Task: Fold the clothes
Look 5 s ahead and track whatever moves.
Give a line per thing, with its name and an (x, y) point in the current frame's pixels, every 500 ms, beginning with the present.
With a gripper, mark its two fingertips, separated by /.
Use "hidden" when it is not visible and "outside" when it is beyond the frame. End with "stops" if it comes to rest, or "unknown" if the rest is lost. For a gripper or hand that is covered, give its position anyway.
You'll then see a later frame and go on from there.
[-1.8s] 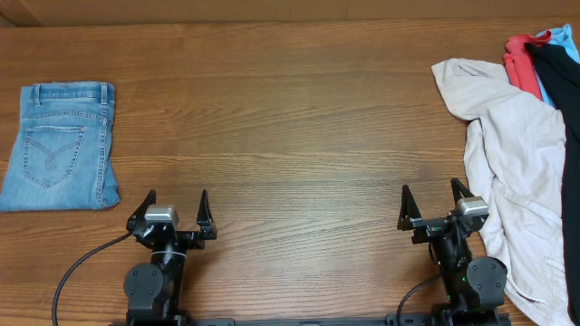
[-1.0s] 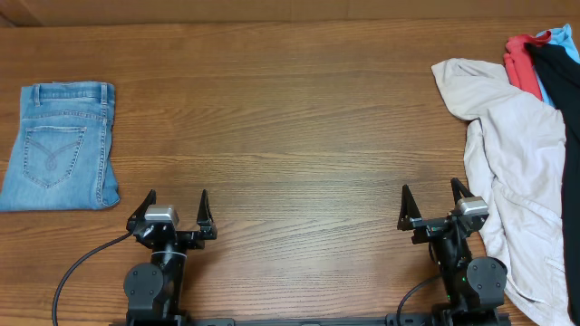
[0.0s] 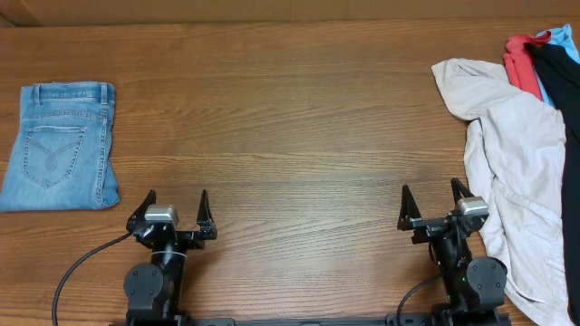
robot's left gripper: (156, 192)/(204, 191) (156, 192)/(204, 191) (156, 192)/(204, 191) (145, 184)/(197, 184) (142, 163)/(195, 161) (149, 161)/(201, 159) stops
robot's right gripper: (403, 187)/(450, 180) (403, 187)/(450, 180) (401, 188)/(448, 179) (413, 181)/(461, 178) (409, 148)/(457, 149) (456, 166)/(501, 188) (441, 192)/(482, 210) (461, 195)/(468, 199) (463, 199)/(464, 199) (469, 161)/(492, 174) (467, 194)/(497, 214)

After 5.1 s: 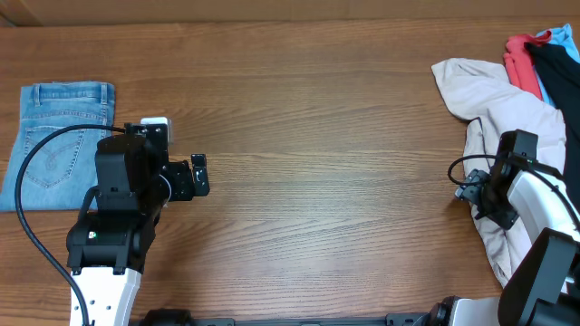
beige shorts: (518, 170) (518, 170) (507, 156) (437, 138) (417, 134) (417, 134) (417, 134) (411, 136) (328, 138) (274, 139) (274, 139)
robot's left gripper: (153, 161)/(203, 158) (154, 161)/(203, 159) (153, 160)/(203, 157) (153, 157)/(203, 155) (169, 157)/(216, 157) (266, 168)/(305, 175) (331, 203)/(368, 202) (358, 209)/(358, 209) (215, 142)/(218, 141) (186, 171)/(215, 143) (263, 225)/(297, 204)
robot's right gripper: (466, 197)/(496, 216) (473, 210)/(474, 210) (449, 134)/(450, 135) (320, 97)/(323, 96) (350, 103)/(382, 103) (450, 114)/(486, 130) (465, 119)/(502, 138) (465, 120)/(501, 139) (465, 122)/(501, 140) (463, 121)/(502, 141) (455, 122)/(494, 142)

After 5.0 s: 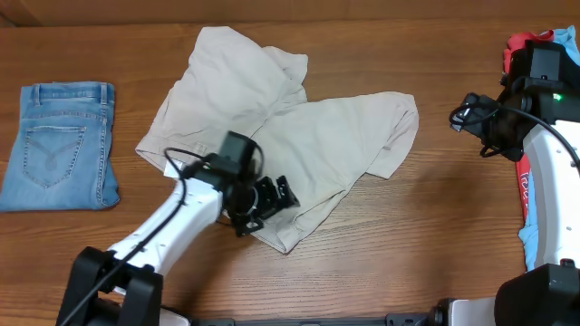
beige shorts: (274, 139) (274, 139) (274, 139) (266, 133) (256, 126) (256, 126) (274, 117) (284, 124) (294, 134) (312, 152) (326, 167)
robot's left gripper: (263, 225)/(297, 204) (277, 242)/(309, 220) (287, 242)/(306, 229) (262, 221)/(262, 220) (219, 185)/(219, 185) (215, 182)/(216, 182) (197, 152)/(197, 152) (200, 110)/(201, 110) (234, 152)/(234, 152) (248, 223)/(248, 223) (230, 237)/(255, 233)
robot's right gripper: (455, 122)/(494, 142) (455, 122)/(494, 141) (455, 122)/(494, 141) (445, 124)/(479, 139) (391, 145)/(421, 153) (389, 164)/(401, 167) (411, 134)/(411, 134) (477, 75)/(477, 75) (481, 111)/(481, 112) (487, 132)/(488, 133) (518, 136)/(531, 140)

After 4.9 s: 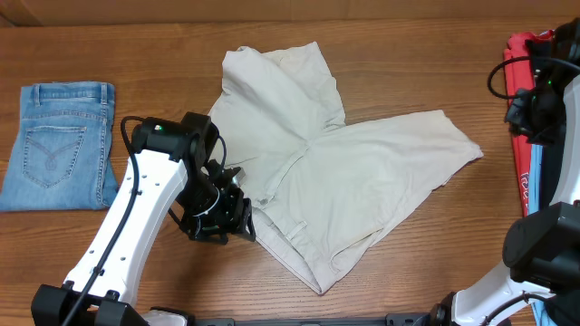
beige shorts: (326, 167) (326, 167) (326, 167) (299, 165) (254, 161) (254, 161) (254, 161) (328, 142) (358, 135) stops
robot's left gripper: (228, 243)/(254, 239) (219, 189)/(245, 183) (230, 192)/(248, 188) (198, 180)/(213, 172) (141, 135)/(165, 122) (179, 136)/(204, 126) (180, 136)/(205, 127) (179, 134)/(204, 124) (187, 129)/(217, 121) (233, 115)/(263, 110) (264, 132)/(286, 125)
robot's right gripper: (515, 135)/(526, 140) (513, 131)/(525, 136) (510, 128)/(521, 133) (453, 96)/(470, 101) (337, 67)/(363, 63) (292, 95)/(313, 91) (292, 93)/(292, 93) (408, 98)/(408, 98) (415, 102)/(424, 106) (454, 82)/(472, 88) (454, 86)/(472, 92)

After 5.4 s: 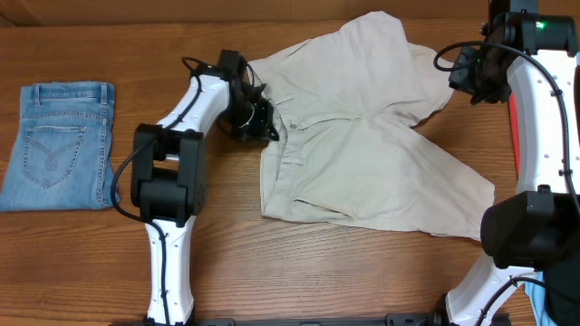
beige shorts: (360, 135) (260, 136) (259, 136) (259, 137) (259, 138) (258, 141) (257, 143) (264, 154) (269, 162) stops
robot's left gripper: (273, 138)/(274, 138) (158, 125)/(178, 111) (180, 133)/(203, 121) (191, 122)/(220, 114) (198, 144)/(227, 138) (196, 164)/(225, 158) (196, 164)/(225, 157) (197, 165)/(224, 159) (201, 170)/(226, 164) (191, 94)/(222, 87) (206, 98)/(233, 91)
robot's right gripper: (454, 86)/(472, 92) (453, 83)/(474, 90) (409, 90)/(426, 96) (358, 113)/(374, 117) (376, 128)/(376, 128) (385, 125)/(401, 130) (359, 110)/(378, 116) (392, 137)/(392, 137) (402, 129)/(412, 131) (393, 60)/(414, 64) (362, 65)/(382, 68)

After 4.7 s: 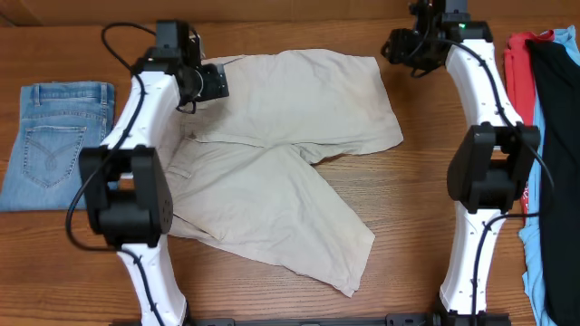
robot's left gripper: (198, 94)/(227, 86) (206, 100)/(233, 93) (205, 105)/(231, 98) (205, 105)/(232, 98) (196, 107)/(224, 97) (194, 111)/(223, 102) (195, 112)/(221, 103) (198, 109)/(226, 100) (173, 94)/(215, 83) (205, 120)/(249, 119) (206, 158)/(247, 156)
robot's right gripper: (379, 52)/(399, 56) (361, 66)/(374, 69) (387, 64)/(388, 64) (408, 39)/(417, 41) (386, 117)/(400, 120) (384, 133)/(396, 136) (392, 136)/(392, 136) (410, 139)/(415, 141) (443, 84)/(452, 88) (386, 100)/(396, 100) (355, 134)/(364, 133)

